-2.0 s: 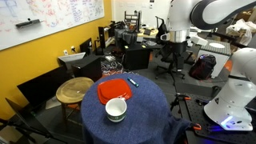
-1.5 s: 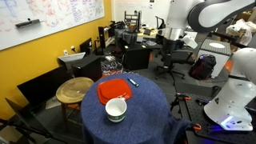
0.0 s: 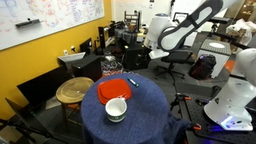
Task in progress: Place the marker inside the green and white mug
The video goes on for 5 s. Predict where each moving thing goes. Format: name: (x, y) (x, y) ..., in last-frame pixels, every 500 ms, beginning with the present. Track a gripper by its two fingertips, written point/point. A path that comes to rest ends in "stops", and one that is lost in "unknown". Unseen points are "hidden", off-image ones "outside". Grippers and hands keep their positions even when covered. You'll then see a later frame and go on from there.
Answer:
gripper: (147, 64)/(138, 67) (144, 66)/(136, 68) (144, 68)/(135, 70) (141, 73)/(132, 75) (139, 76)/(130, 78) (138, 78)/(129, 80) (136, 80)/(130, 82) (135, 80)/(130, 81) (134, 81)/(131, 82) (133, 81)/(131, 81) (134, 77)/(133, 78)

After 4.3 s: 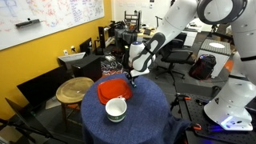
teal and white marker: (132, 82) (133, 80) (135, 76) (134, 73) (131, 72) (127, 71) (123, 71) (119, 73) (116, 75) (114, 77) (112, 81)
gripper: (133, 81)/(131, 82) (134, 79)/(132, 79) (135, 74)/(133, 75) (134, 72)/(132, 72) (132, 68)/(130, 69) (128, 68)/(126, 69) (124, 69)/(122, 70) (123, 73)/(120, 74) (122, 75)/(120, 76) (118, 76)/(116, 77) (116, 79)/(114, 81)

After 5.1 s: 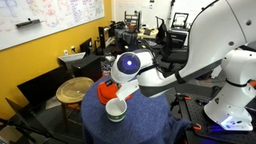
teal and white marker: (112, 82) (110, 86) (109, 90) (108, 94) (108, 96) (108, 98) (111, 102) (113, 106) stops
gripper: (115, 80)/(113, 81) (113, 84)/(110, 86) (110, 88)/(108, 90) (109, 90)/(107, 92) (108, 92)/(106, 95) (109, 95)/(107, 98) (110, 99)/(108, 102) (114, 99)/(108, 107) (116, 93)/(106, 105) (118, 84)/(107, 94) (122, 78)/(111, 86)

